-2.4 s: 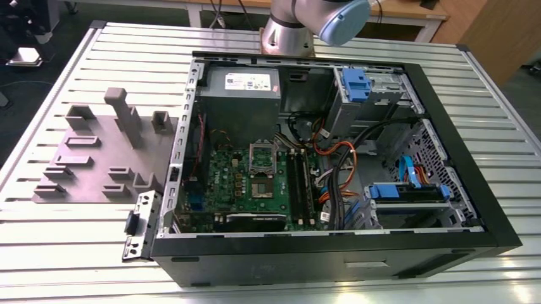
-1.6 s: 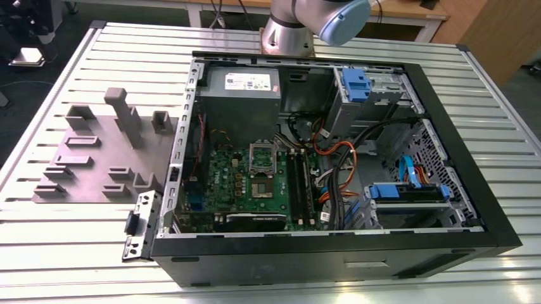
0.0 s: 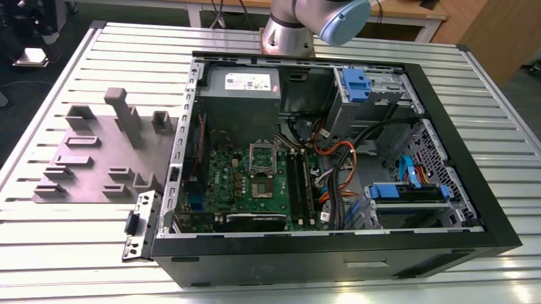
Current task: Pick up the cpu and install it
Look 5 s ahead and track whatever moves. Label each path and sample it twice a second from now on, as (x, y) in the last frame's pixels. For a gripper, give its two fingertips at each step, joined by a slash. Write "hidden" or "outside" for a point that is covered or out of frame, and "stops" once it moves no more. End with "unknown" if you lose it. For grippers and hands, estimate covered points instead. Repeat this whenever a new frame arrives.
square silver CPU chip: (33, 57) (34, 57) (35, 57) (37, 57) (38, 57) (40, 57) (41, 57) (43, 57) stops
gripper: (56, 65)/(26, 64) (58, 65)/(27, 64) (59, 65)/(28, 64) (60, 65)/(30, 64) (61, 65)/(31, 64) (62, 65)/(32, 64) (65, 65)/(34, 64) (66, 65)/(36, 64) stops

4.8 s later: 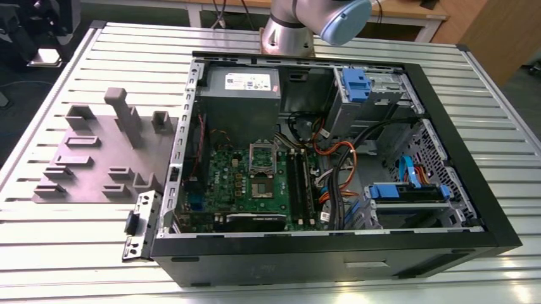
square silver CPU chip: (46, 57) (48, 58) (50, 58) (52, 58) (54, 58) (56, 58) (59, 58) (61, 58) (63, 58) stops
gripper: (69, 65)/(39, 64) (70, 65)/(40, 64) (72, 65)/(41, 64) (73, 65)/(43, 64) (76, 65)/(46, 64) (80, 65)/(49, 65) (83, 65)/(53, 65) (85, 65)/(55, 65) stops

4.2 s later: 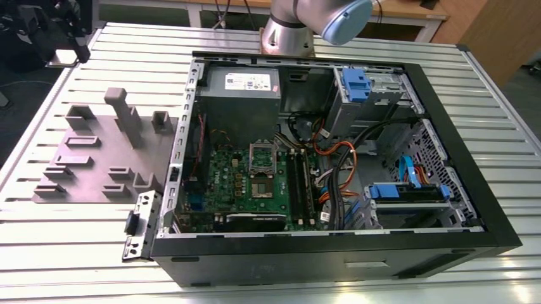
square silver CPU chip: (64, 58) (65, 58) (67, 58) (68, 58) (69, 58) (70, 58) (71, 58) (72, 58) stops
gripper: (86, 65)/(56, 65) (87, 65)/(57, 65) (88, 65)/(59, 65) (90, 65)/(60, 65) (91, 65)/(61, 65) (92, 65)/(62, 65) (93, 65)/(63, 65) (94, 66)/(64, 65) stops

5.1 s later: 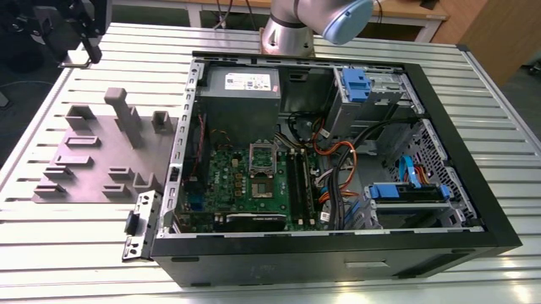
square silver CPU chip: (76, 59) (79, 59) (81, 59) (84, 59) (88, 59) (90, 59) (92, 60) (92, 61) stops
gripper: (98, 66)/(68, 65) (100, 66)/(70, 65) (102, 66)/(73, 65) (105, 66)/(75, 65) (108, 66)/(78, 65) (111, 66)/(82, 65) (114, 66)/(85, 65) (115, 66)/(85, 65) (113, 69)/(84, 68) stops

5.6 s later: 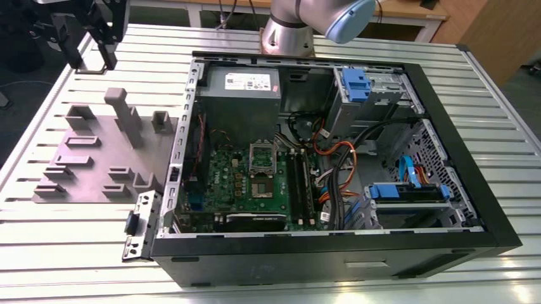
square silver CPU chip: (92, 64) (95, 64) (99, 65) (103, 65) (107, 65) (112, 65) (115, 66) (116, 67) (116, 69) stops
gripper: (113, 72)/(83, 71) (114, 72)/(85, 71) (118, 72)/(89, 71) (123, 72)/(93, 71) (127, 72)/(97, 71) (131, 72)/(101, 71) (135, 72)/(105, 71) (137, 72)/(108, 72) (136, 75)/(106, 74) stops

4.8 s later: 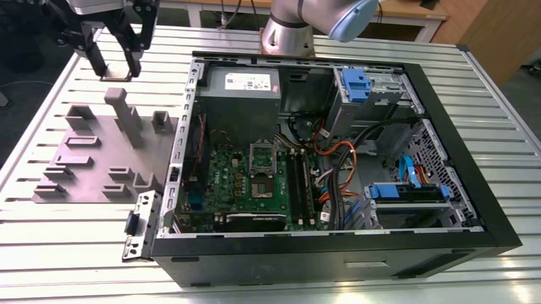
square silver CPU chip: (117, 72) (123, 72) (125, 73) (126, 73) (127, 73) (131, 73) (138, 73) (141, 74) (142, 75) (143, 76) (149, 77)
gripper: (136, 78)/(106, 78) (142, 78)/(112, 78) (146, 79)/(116, 78) (146, 79)/(116, 78) (146, 79)/(116, 78) (149, 79)/(119, 78) (156, 79)/(127, 78) (161, 79)/(132, 78) (161, 81)/(131, 81) (162, 82)/(132, 81) (167, 82)/(137, 81)

